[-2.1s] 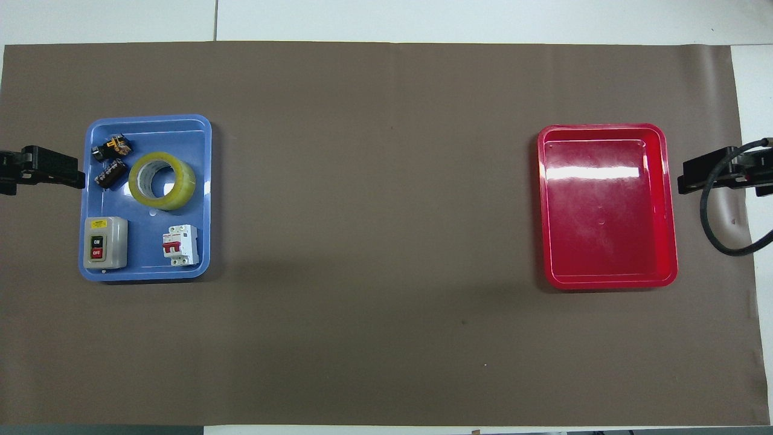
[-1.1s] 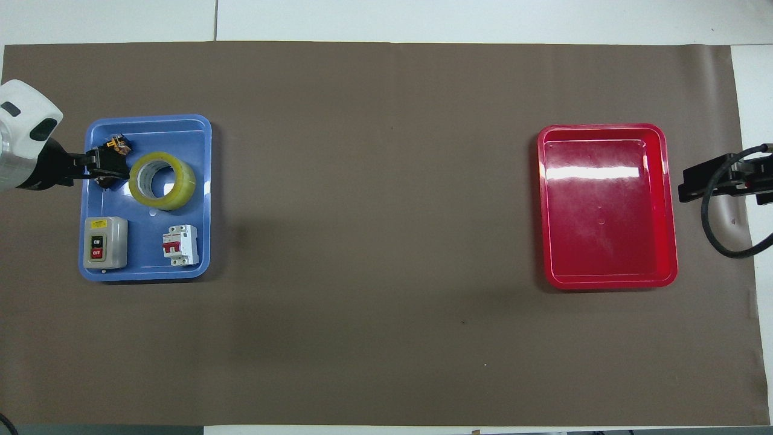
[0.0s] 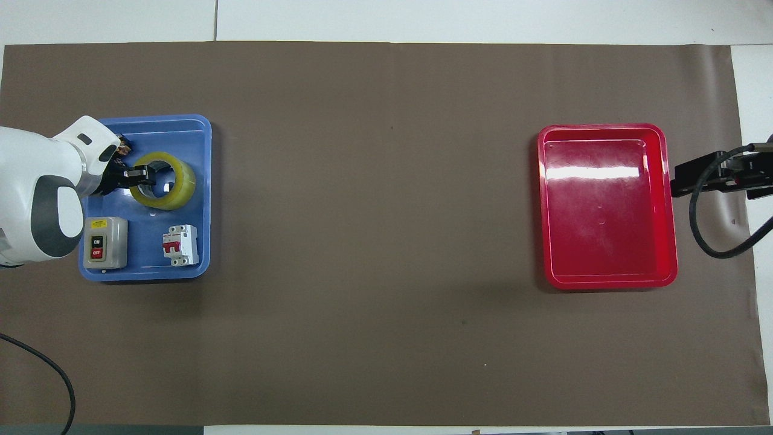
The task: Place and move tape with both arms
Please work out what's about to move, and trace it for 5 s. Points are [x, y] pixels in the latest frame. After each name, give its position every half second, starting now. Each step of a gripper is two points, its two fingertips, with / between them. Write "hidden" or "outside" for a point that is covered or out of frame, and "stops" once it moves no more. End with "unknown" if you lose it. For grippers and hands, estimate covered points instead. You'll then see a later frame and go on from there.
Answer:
yellow tape roll: [162, 181] [166, 176] [217, 175] [324, 194] [373, 208] [377, 214] stops
robot's left gripper: [151, 177]/[126, 180] [137, 173]/[128, 175] [205, 174]/[195, 177] [314, 199]/[304, 202] [358, 212]/[349, 214] [367, 207]/[339, 214] [285, 188]/[237, 198] [171, 169]/[117, 178] [83, 163]/[20, 173] [80, 178]/[16, 187] [85, 184]/[20, 192]
robot's right gripper: [749, 190]/[677, 188] [750, 191]/[678, 189] [751, 192]/[679, 190] [752, 192]/[679, 190] [752, 193]/[679, 191] [751, 193]/[679, 191] [749, 193]/[678, 192] [642, 176]/[576, 182] [484, 194]/[430, 198] [433, 207]/[387, 213] [420, 208]/[378, 214]

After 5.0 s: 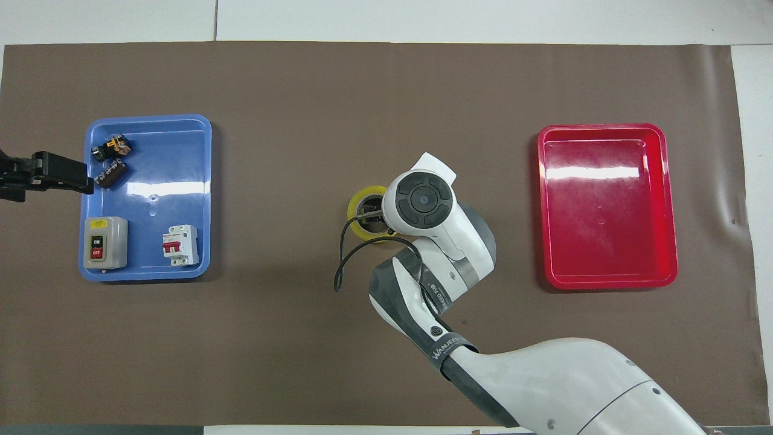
yellow tape roll: [376, 214] [376, 214] [384, 212] [462, 155] [582, 152] [607, 187] [606, 200] stops
robot's right gripper: [420, 208]/[378, 214] [416, 211]/[386, 216] [406, 213]/[397, 214] [496, 153]/[485, 153] [621, 146]/[610, 147] [627, 187]/[617, 189] [632, 196]/[622, 197] [628, 198]/[617, 199] [656, 176]/[616, 181] [699, 145]/[640, 144] [772, 184]/[697, 176]

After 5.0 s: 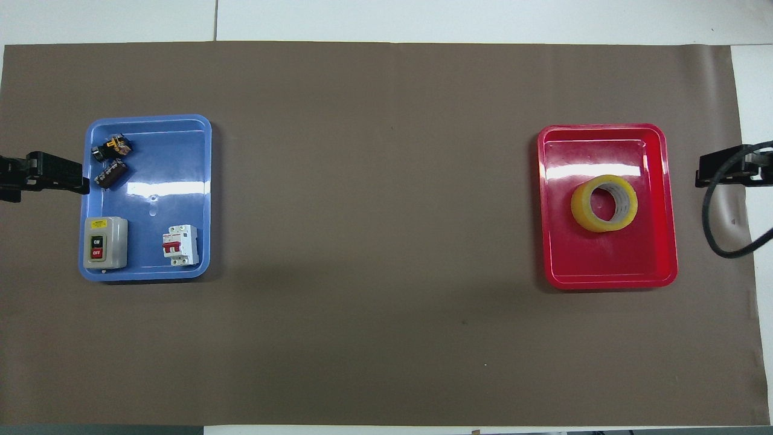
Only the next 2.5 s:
robot's right gripper: outside/[702, 178] outside/[706, 190] outside/[711, 194] outside/[700, 196] outside/[700, 196] outside/[709, 197]

